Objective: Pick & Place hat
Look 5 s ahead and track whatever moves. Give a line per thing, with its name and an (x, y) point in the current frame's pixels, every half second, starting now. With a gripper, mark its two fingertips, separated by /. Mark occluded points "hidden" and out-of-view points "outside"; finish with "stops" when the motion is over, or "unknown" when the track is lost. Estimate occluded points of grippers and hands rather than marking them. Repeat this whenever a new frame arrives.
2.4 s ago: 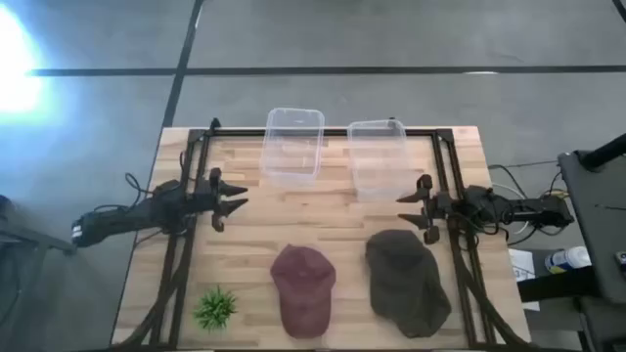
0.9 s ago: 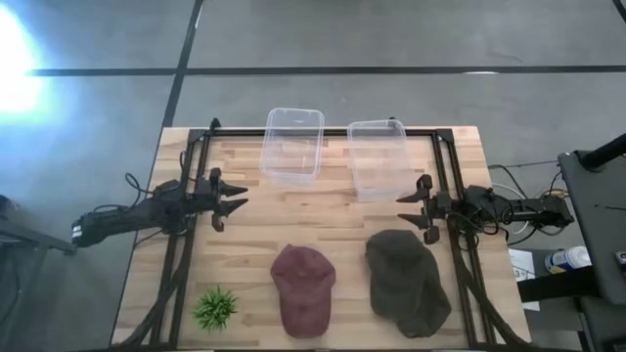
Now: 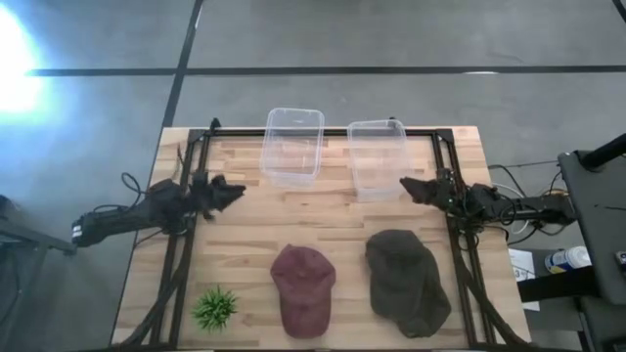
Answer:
maroon cap: (303, 289) (303, 289) (303, 289) (303, 289) (303, 289) (302, 288) (286, 286) (282, 286) (282, 286) (279, 291) (293, 269)
robot's left gripper: (246, 189)/(245, 193) (237, 167)/(235, 166) (246, 188)/(243, 187) (249, 229)/(246, 232) (272, 257)/(271, 264) (283, 266)/(283, 273) (273, 288)/(273, 295) (277, 288)/(278, 295) (279, 287)/(280, 294) (291, 294)/(292, 301) (297, 282)/(298, 289)
robot's right gripper: (403, 178)/(400, 179) (390, 171)/(388, 173) (348, 227)/(350, 228) (343, 306)/(350, 302) (324, 343)/(330, 334) (316, 331)/(323, 323) (316, 280)/(325, 275) (328, 296)/(337, 294) (321, 292)/(329, 291) (303, 289)/(311, 285) (307, 287)/(309, 285)

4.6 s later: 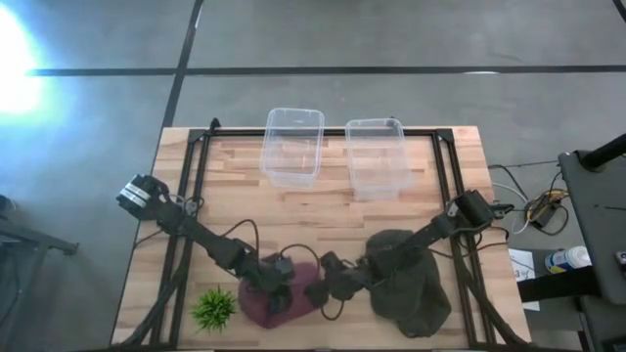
maroon cap: (279, 292) (297, 264) (311, 181) (303, 135) (294, 144) stops
black cap: (408, 285) (408, 285) (408, 285) (408, 285) (408, 285) (408, 285) (408, 285) (385, 284) (375, 280) (365, 280) (359, 279)
black cap: (399, 274) (399, 274) (399, 274) (399, 274) (399, 274) (399, 274) (399, 274) (349, 278) (332, 280) (326, 283) (323, 280)
robot's left gripper: (294, 292)/(295, 299) (295, 276)/(296, 284) (265, 241)/(266, 250) (260, 232)/(262, 241) (265, 239)/(267, 247) (309, 274)/(309, 282) (331, 278)/(330, 288) (300, 280)/(300, 289) (313, 268)/(314, 277) (297, 275)/(297, 283) (301, 283)/(301, 290)
robot's right gripper: (303, 292)/(310, 288) (309, 281)/(309, 281) (316, 198)/(316, 198) (299, 146)/(302, 145) (324, 193)/(335, 186) (390, 268)/(404, 265) (395, 270)/(409, 268) (326, 276)/(333, 270) (357, 292)/(368, 289) (359, 315)/(370, 312) (342, 307)/(352, 305)

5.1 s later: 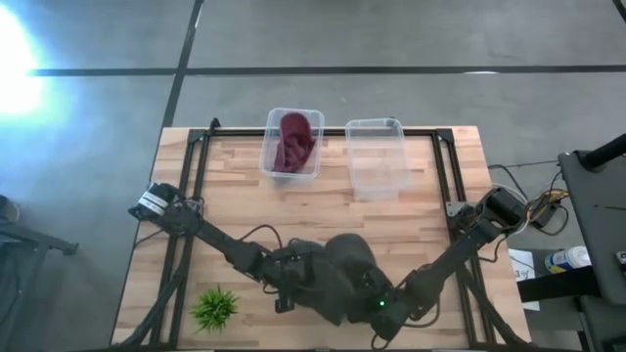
black cap: (358, 279) (358, 279) (358, 279) (358, 279) (362, 272) (367, 265) stops
black cap: (323, 280) (326, 281) (328, 282) (330, 282) (331, 268) (337, 227) (371, 154) (384, 149) (379, 160) stops
robot's left gripper: (301, 283)/(301, 290) (300, 282)/(301, 290) (300, 282)/(301, 290) (304, 284)/(305, 292) (315, 286)/(316, 294) (297, 235)/(300, 244) (279, 213)/(283, 222) (284, 228)/(287, 236) (292, 238)/(293, 246) (297, 239)/(298, 247) (300, 241)/(301, 249)
robot's right gripper: (346, 307)/(356, 305) (361, 317)/(372, 314) (354, 310)/(364, 306) (344, 306)/(354, 303) (337, 302)/(342, 300) (348, 258)/(348, 258) (395, 175)/(395, 175) (382, 165)/(382, 165) (385, 160)/(392, 160) (399, 195)/(407, 193) (351, 262)/(359, 261)

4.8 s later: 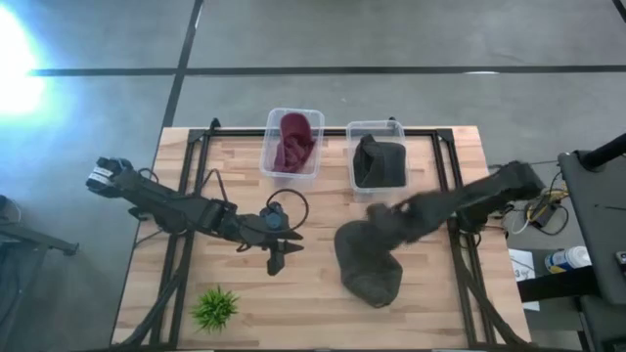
black cap: (368, 265) (366, 265) (344, 285) (339, 288) (343, 291) (345, 258) (348, 217) (354, 185) (365, 167) (374, 153) (374, 156)
robot's left gripper: (302, 238)/(303, 246) (282, 254)/(285, 260) (277, 269)/(280, 274) (299, 256)/(302, 260) (306, 266)/(309, 270) (320, 277)/(321, 280) (320, 266)/(320, 266) (323, 175)/(323, 175) (353, 138)/(353, 138) (366, 167)/(366, 167) (368, 169)/(374, 175)
robot's right gripper: (366, 248)/(374, 246) (340, 272)/(347, 269) (324, 300)/(326, 294) (340, 300)/(343, 295) (341, 304)/(344, 300) (335, 296)/(338, 293) (354, 289)/(357, 286) (383, 266)/(385, 263) (387, 274)/(389, 271) (391, 282)/(394, 279) (391, 281)/(394, 278)

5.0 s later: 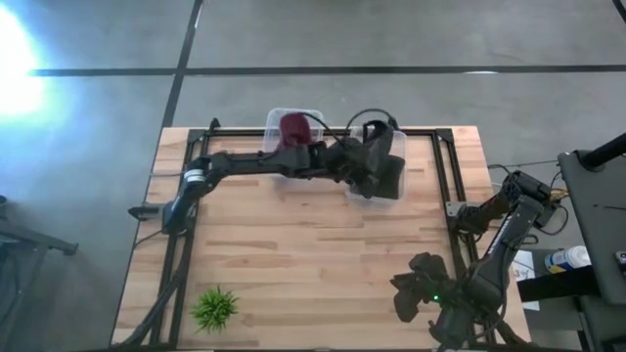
robot's left gripper: (368, 169)/(374, 175) (352, 183)/(356, 193) (315, 224)/(314, 232) (273, 215)/(270, 223) (251, 211)/(246, 219) (253, 207)/(250, 216) (252, 208)/(250, 216) (244, 196)/(242, 204) (247, 200)/(247, 210) stops
robot's right gripper: (391, 281)/(394, 278) (391, 277)/(394, 274) (359, 245)/(361, 243) (365, 191)/(366, 189) (389, 169)/(391, 167) (398, 163)/(399, 161) (396, 164)/(397, 162) (392, 167)/(393, 165) (388, 169)/(389, 167) (383, 173)/(384, 171) (382, 172)/(384, 170)

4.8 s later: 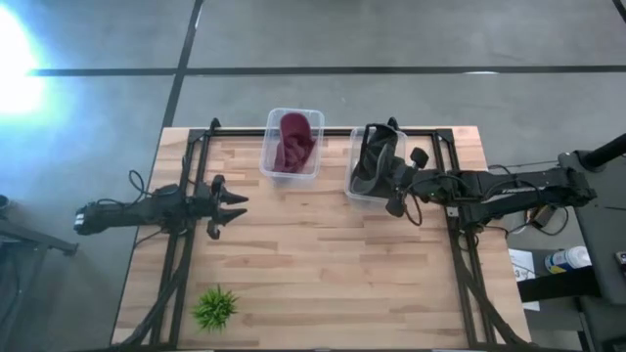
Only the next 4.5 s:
robot's right gripper: (381, 175)/(382, 173) (395, 159)/(396, 159) (406, 181)/(406, 180) (400, 191)/(400, 189) (397, 200)/(397, 198) (396, 219)/(396, 217) stops

